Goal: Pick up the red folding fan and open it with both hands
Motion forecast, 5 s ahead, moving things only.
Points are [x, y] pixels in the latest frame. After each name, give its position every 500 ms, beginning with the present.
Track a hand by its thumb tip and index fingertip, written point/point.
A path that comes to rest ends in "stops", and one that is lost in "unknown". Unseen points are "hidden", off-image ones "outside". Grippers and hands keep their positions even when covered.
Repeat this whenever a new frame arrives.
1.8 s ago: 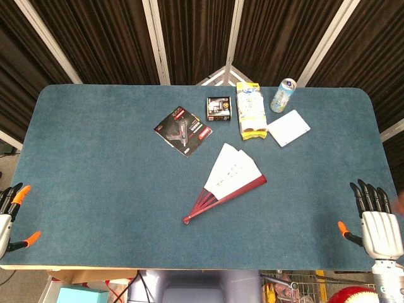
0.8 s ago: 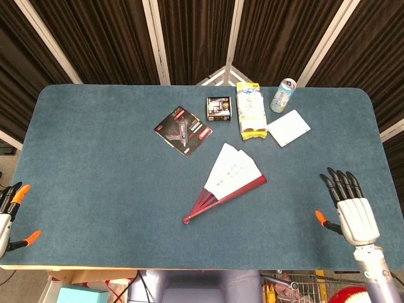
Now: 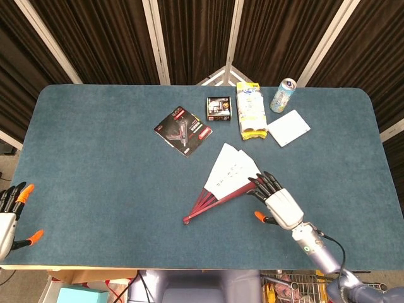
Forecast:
red folding fan: [229, 179] [229, 179] [229, 179] [229, 179] [229, 179] [229, 180] [229, 180] [229, 178] [228, 172] [225, 159] [219, 153]
left robot hand: [43, 230]/[34, 185] [44, 229]/[35, 184] [45, 229]/[36, 184] [45, 229]/[37, 183] [45, 229]/[36, 184] [44, 229]/[34, 184] [44, 229]/[34, 184] [44, 228]/[35, 183] [49, 223]/[39, 177] [66, 203]/[60, 156] [112, 175]/[112, 136]
right robot hand: [255, 212]/[247, 193] [240, 212]/[236, 193] [230, 210]/[227, 194] [226, 213]/[223, 196] [220, 215]/[218, 198] [217, 213]/[214, 200] [215, 210]/[212, 201] [216, 202]/[214, 195] [218, 182]/[217, 176] [222, 153]/[223, 148] [216, 146]/[217, 142]

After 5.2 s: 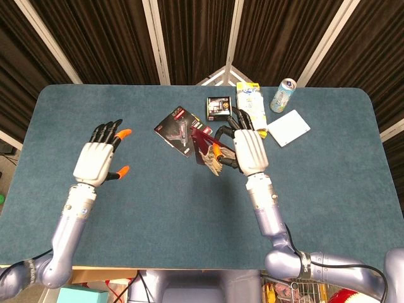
red folding fan: [217, 152] [205, 148] [191, 150] [185, 154] [191, 153] [206, 146] [218, 140] [225, 143] [223, 150] [218, 157] [216, 163]
left robot hand: [128, 167]/[131, 131] [156, 167]/[160, 135] [171, 169]/[173, 147] [180, 167]/[176, 155] [171, 164]/[169, 156] [150, 156]/[150, 148] [134, 149]/[134, 141] [127, 147]/[127, 141] [127, 151]/[127, 145] [125, 155]/[126, 150] [127, 160]/[129, 152]
right robot hand: [215, 145]/[216, 140] [204, 140]/[205, 135] [191, 143]/[193, 138] [186, 147]/[187, 142] [197, 143]/[199, 138] [225, 136]/[227, 131] [252, 135]/[254, 130] [266, 142]/[268, 137] [264, 150]/[265, 146] [259, 159]/[260, 155] [255, 170]/[255, 161]

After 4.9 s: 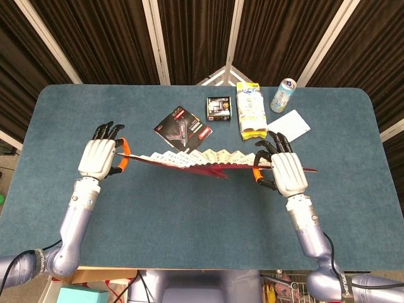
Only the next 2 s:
red folding fan: [214, 162] [224, 167] [222, 171] [224, 179] [225, 182]
left robot hand: [127, 158]/[129, 153] [129, 166]/[130, 149] [129, 170]/[131, 141] [126, 170]/[127, 139] [109, 185]/[109, 144]
right robot hand: [255, 169]/[256, 164] [254, 176]/[250, 150] [253, 190]/[252, 146] [265, 199]/[253, 159] [285, 206]/[277, 164]

